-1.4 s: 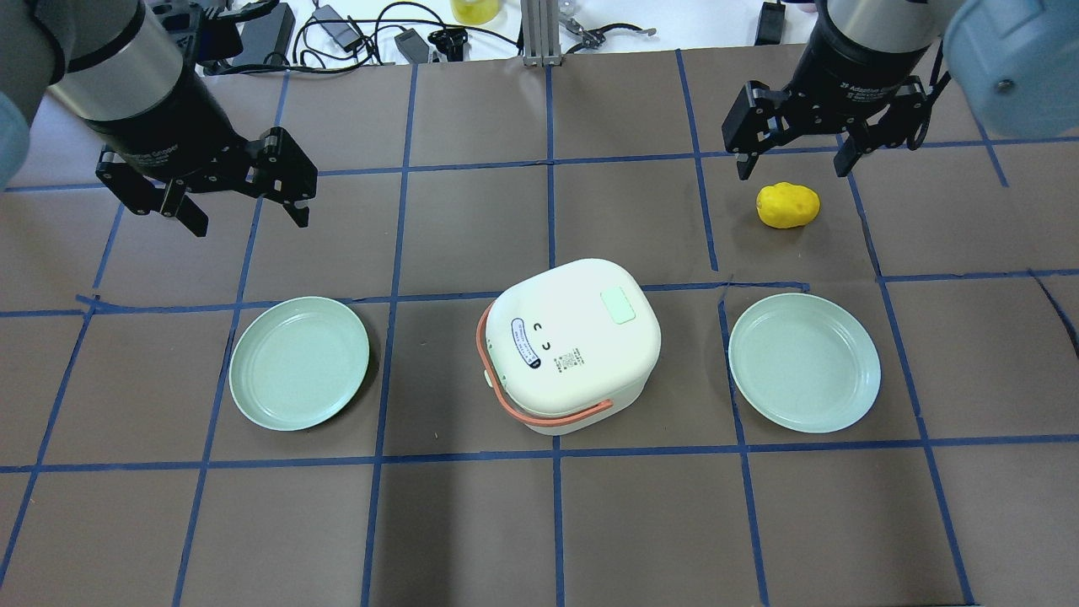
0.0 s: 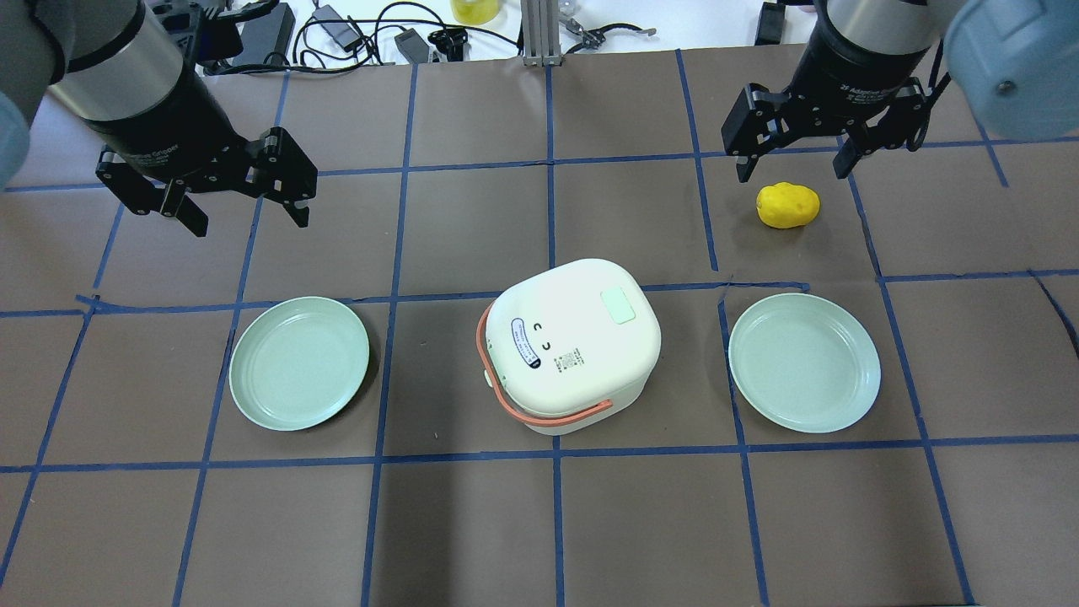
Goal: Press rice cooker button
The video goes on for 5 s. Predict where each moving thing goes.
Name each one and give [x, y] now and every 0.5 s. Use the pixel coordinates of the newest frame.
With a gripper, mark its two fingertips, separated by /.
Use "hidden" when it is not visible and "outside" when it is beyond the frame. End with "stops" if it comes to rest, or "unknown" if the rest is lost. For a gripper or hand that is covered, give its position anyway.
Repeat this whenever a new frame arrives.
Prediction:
robot's right gripper: [746, 173]/[835, 170] [746, 172]/[833, 169] [740, 179]/[788, 179] [687, 217]/[693, 217] [634, 254]/[634, 254] [626, 276]/[627, 276] [625, 288]/[626, 288] [624, 290]/[624, 290] [618, 292]/[619, 292] stops

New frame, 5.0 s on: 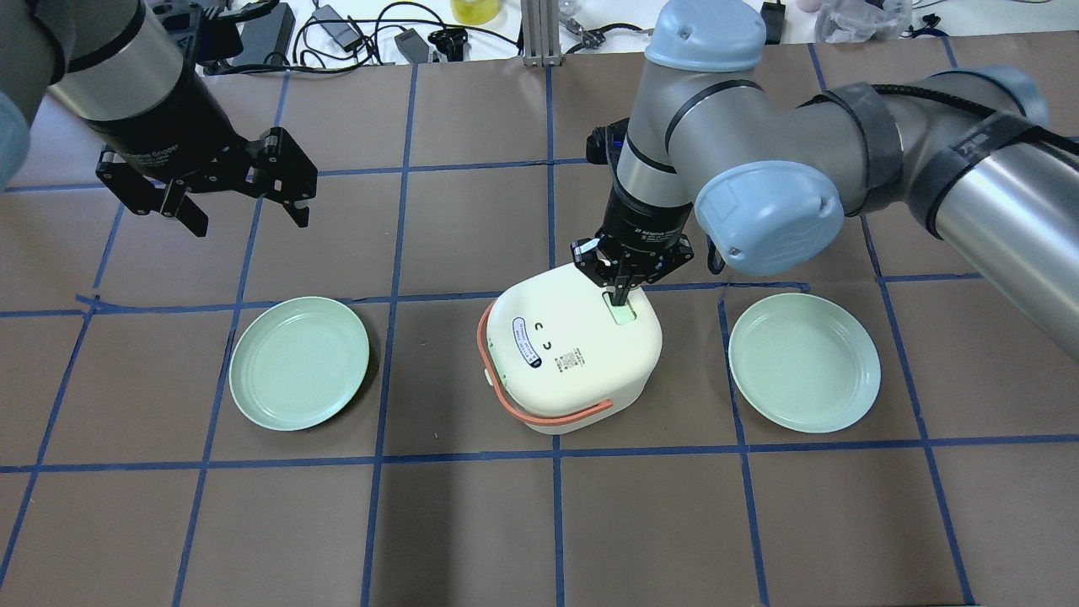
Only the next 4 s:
robot's right gripper: [618, 300]/[619, 300] [615, 288]/[616, 288] [587, 242]/[616, 244] [576, 164]/[669, 174] [686, 126]/[779, 134] [754, 133]/[847, 134] [761, 144]/[855, 144] stops

